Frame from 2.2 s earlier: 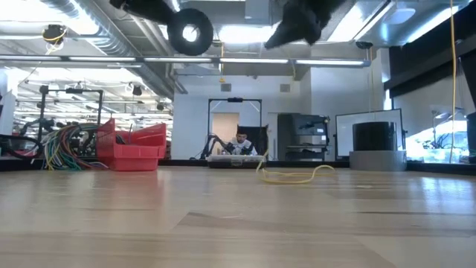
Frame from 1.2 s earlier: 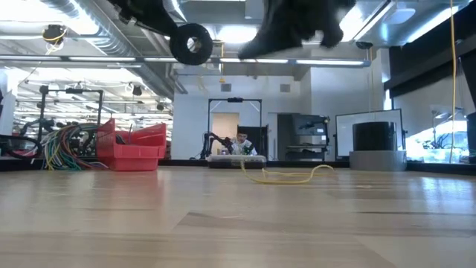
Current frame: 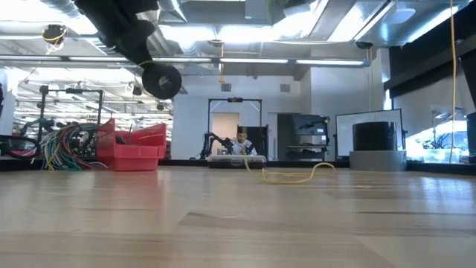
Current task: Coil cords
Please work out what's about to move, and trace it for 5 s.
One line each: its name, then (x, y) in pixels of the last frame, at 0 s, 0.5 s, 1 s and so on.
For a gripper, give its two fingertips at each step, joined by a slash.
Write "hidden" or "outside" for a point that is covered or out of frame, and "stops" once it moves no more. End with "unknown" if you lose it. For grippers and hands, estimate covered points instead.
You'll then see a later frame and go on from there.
black spool: (162, 80) (167, 73) (176, 60) (187, 40) (196, 26) (196, 27) (190, 30) (190, 47) (197, 36) (190, 42) (184, 58)
yellow cord: (277, 166) (263, 156) (262, 157) (277, 170) (273, 164) (273, 164) (283, 170) (274, 151) (280, 169) (285, 170) (281, 161)
robot's left gripper: (155, 70)/(155, 70) (170, 57)/(170, 57) (168, 50)/(168, 50) (179, 34)/(179, 34) (187, 21)/(187, 21) (187, 21)/(187, 21) (182, 23)/(182, 23) (181, 39)/(181, 39) (188, 30)/(188, 30) (181, 35)/(181, 35) (177, 49)/(177, 49)
robot's right gripper: outside (269, 49)/(269, 49) (306, 96)/(307, 93) (244, 59)/(247, 61) (199, 74)/(205, 77) (199, 83)/(199, 83) (226, 64)/(226, 64) (220, 17)/(220, 17) (219, 60)/(219, 60) (267, 80)/(267, 80) (256, 20)/(256, 20)

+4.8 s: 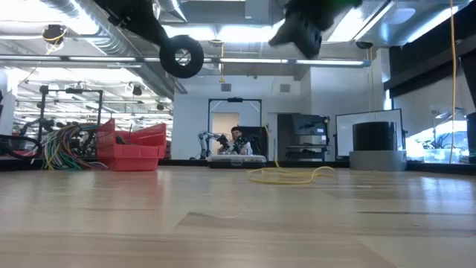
black spool: (181, 57) (188, 60) (190, 51) (183, 60) (180, 65) (183, 65) (173, 62) (150, 89) (144, 102) (151, 100) (169, 71)
yellow cord: (285, 169) (274, 150) (284, 172) (288, 159) (285, 151) (273, 151) (280, 159) (286, 151) (292, 143) (292, 147) (287, 156)
robot's left gripper: (174, 47)/(174, 47) (179, 52)/(179, 52) (181, 43)/(181, 43) (175, 50)/(175, 50) (171, 61)/(171, 61) (171, 62)/(171, 62) (165, 53)/(165, 53) (146, 78)/(146, 78) (138, 92)/(138, 92) (147, 92)/(147, 93) (179, 58)/(180, 58)
robot's right gripper: (272, 45)/(272, 45) outside (266, 71)/(266, 71) (288, 21)/(288, 20) outside outside (298, 61)/(298, 61) outside outside outside outside

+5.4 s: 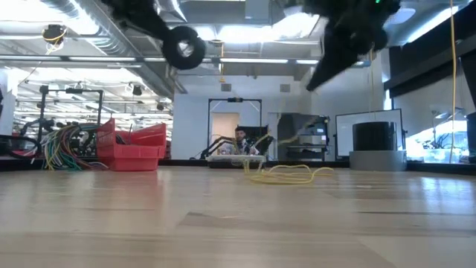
black spool: (184, 48) (171, 58) (172, 52) (173, 55) (176, 64) (177, 69) stops
yellow cord: (283, 163) (280, 165) (277, 166) (277, 165) (274, 162) stops
robot's left gripper: (176, 41)/(176, 40) (164, 51)/(164, 51) (164, 50)/(164, 50) (169, 48)/(169, 48) (172, 57)/(171, 56) (175, 63)/(175, 62) stops
robot's right gripper: (308, 86)/(308, 86) (305, 98)/(307, 97) (229, 89)/(232, 85) (214, 90)/(218, 85) (217, 76)/(219, 70) (218, 90)/(219, 83) (213, 94)/(214, 87) (213, 88)/(214, 82) (220, 85)/(221, 77) (228, 77)/(229, 69) (220, 87)/(221, 81)

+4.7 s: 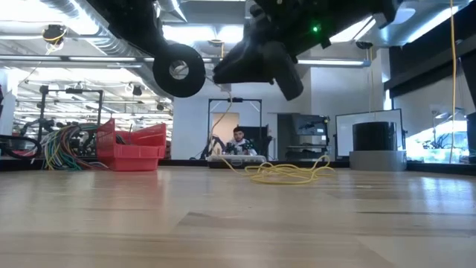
black spool: (179, 71) (179, 70) (197, 54) (215, 39) (188, 43) (177, 58) (178, 55) (148, 76) (151, 101) (179, 89) (195, 57)
yellow cord: (274, 162) (274, 163) (279, 166) (283, 168) (288, 168) (283, 157) (284, 164) (292, 167) (298, 156) (293, 162) (290, 162)
robot's left gripper: (176, 64)/(176, 63) (177, 63)/(177, 63) (177, 65)/(177, 65) (209, 36)/(209, 36) (182, 33)/(182, 32) (163, 56)/(163, 56) (179, 47)/(179, 47) (145, 66)/(145, 66) (145, 93)/(145, 93) (175, 83)/(175, 83) (194, 41)/(194, 41)
robot's right gripper: (218, 78)/(218, 72) (218, 95)/(219, 89) (228, 63)/(228, 62) (211, 52)/(211, 52) (259, 85)/(259, 84) (255, 17)/(255, 17) (240, 6)/(240, 5) (291, 34)/(291, 33) outside outside (289, 40)/(289, 40)

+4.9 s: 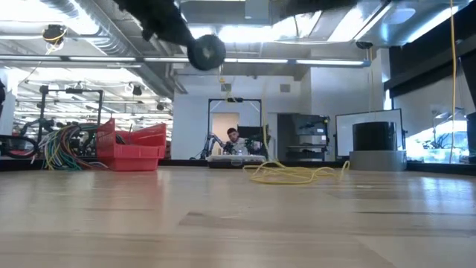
black spool: (207, 52) (159, 86) (156, 128) (188, 102) (199, 73) (210, 44) (223, 8) (222, 4) (217, 21) (216, 60) (219, 129)
yellow cord: (288, 163) (298, 160) (305, 161) (309, 149) (300, 160) (291, 170) (274, 171) (273, 170) (273, 172) stops
robot's left gripper: (197, 49)/(197, 49) (153, 77)/(153, 77) (149, 123)/(150, 123) (183, 87)/(184, 87) (191, 52)/(191, 52) (200, 41)/(201, 40) (212, 3)/(212, 3) outside outside (219, 68)/(219, 68) (222, 138)/(222, 138)
robot's right gripper: (280, 14)/(279, 14) (313, 29)/(313, 28) outside outside (311, 16)/(309, 20) (291, 53)/(293, 53) (226, 60)/(232, 64) (229, 63)/(229, 63) (233, 75)/(234, 75) (290, 50)/(291, 49) (300, 86)/(300, 84)

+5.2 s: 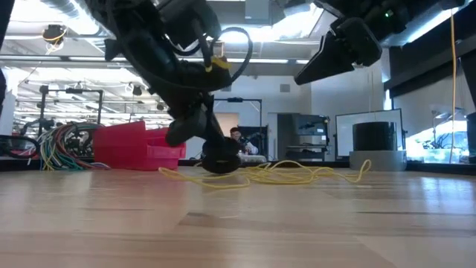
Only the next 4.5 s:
black spool: (221, 156) (207, 166) stops
robot's left gripper: (223, 139)/(223, 141) (207, 91)/(203, 95) (154, 33)/(148, 29) (134, 57)/(131, 54) (127, 62)/(124, 59) (118, 57)/(114, 54) (118, 59)/(115, 56) (119, 61)/(118, 55) stops
robot's right gripper: (297, 82)/(297, 80) (293, 58)/(293, 60) (339, 34)/(334, 39) (360, 49)/(359, 50) (367, 62)/(366, 63) (374, 59)/(373, 60) stops

